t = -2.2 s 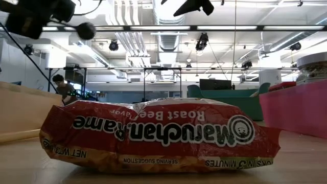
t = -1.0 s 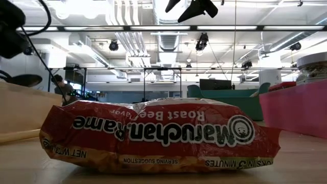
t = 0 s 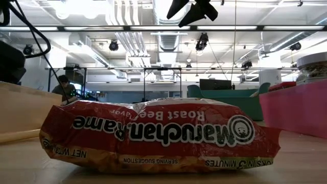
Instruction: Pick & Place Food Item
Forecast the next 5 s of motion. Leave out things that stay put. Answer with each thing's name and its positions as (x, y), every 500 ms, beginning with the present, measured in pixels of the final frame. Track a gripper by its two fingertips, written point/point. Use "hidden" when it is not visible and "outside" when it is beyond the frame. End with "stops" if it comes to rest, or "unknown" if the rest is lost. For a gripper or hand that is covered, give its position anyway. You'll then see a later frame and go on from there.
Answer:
robot's left gripper: outside outside outside outside (1, 66)/(25, 41) (67, 60)/(79, 38) (72, 64)/(80, 42) (71, 63)/(75, 41) (72, 57)/(76, 33) (73, 57)/(77, 32) (74, 56)/(78, 31)
robot's right gripper: (168, 19)/(179, 26) (168, 19)/(179, 26) (168, 19)/(179, 26) (167, 19)/(177, 26) (170, 31)/(181, 39) (162, 44)/(173, 57) (167, 63)/(177, 76) (184, 50)/(197, 72) (166, 50)/(188, 67) (176, 83)/(192, 87) (180, 90)/(196, 92)

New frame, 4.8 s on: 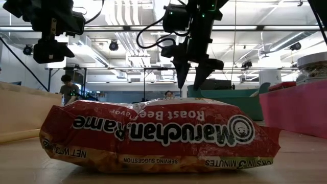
dark food can: hidden hidden hidden hidden hidden hidden hidden (175, 101) (149, 63) (131, 13) hidden
robot's left gripper: (73, 56)/(78, 32) (74, 56)/(78, 31) (75, 55)/(80, 30) (76, 55)/(80, 30) (74, 55)/(78, 30) (72, 55)/(75, 29) (72, 55)/(74, 29) (72, 55)/(74, 29) (75, 53)/(77, 28) (99, 25)/(93, 11) outside
robot's right gripper: (180, 88)/(194, 90) (182, 98)/(202, 100) (182, 106)/(202, 106) (177, 111)/(196, 111) (169, 115)/(188, 114) (174, 117)/(193, 114) (178, 117)/(190, 115) (169, 107)/(182, 107) (141, 62)/(154, 69) outside/(130, 15) outside

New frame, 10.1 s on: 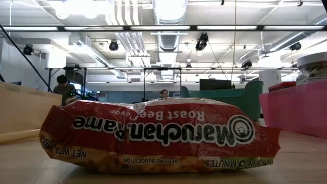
dark food can: hidden hidden (194, 5) (204, 1) hidden hidden hidden hidden hidden hidden hidden

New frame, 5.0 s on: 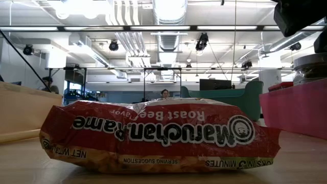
red ramen packet: (160, 135) (160, 135) (160, 135) (160, 135) (160, 135) (160, 135) (160, 135) (160, 135) (160, 135) (166, 135) (176, 134)
robot's left gripper: outside outside outside (102, 13)/outside (106, 50)/(111, 35) (92, 50)/(98, 33) (73, 67)/(80, 52) (72, 67)/(76, 52) (72, 67)/(74, 53) (69, 68)/(70, 53) (68, 68)/(69, 53)
robot's right gripper: outside outside outside outside outside (176, 4)/(182, 17) (168, 34)/(179, 49) (152, 80)/(172, 90) (145, 115)/(171, 119) (153, 139)/(172, 137) (169, 133)/(170, 133)

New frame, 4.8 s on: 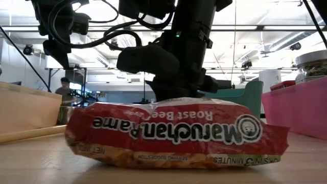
robot's left gripper: (68, 68)/(70, 53) (67, 68)/(69, 53) (77, 60)/(80, 42) (104, 26)/outside outside outside outside outside outside outside outside
robot's right gripper: (166, 136)/(171, 135) (164, 124)/(165, 124) (145, 52)/(145, 52) outside outside outside outside outside outside outside outside

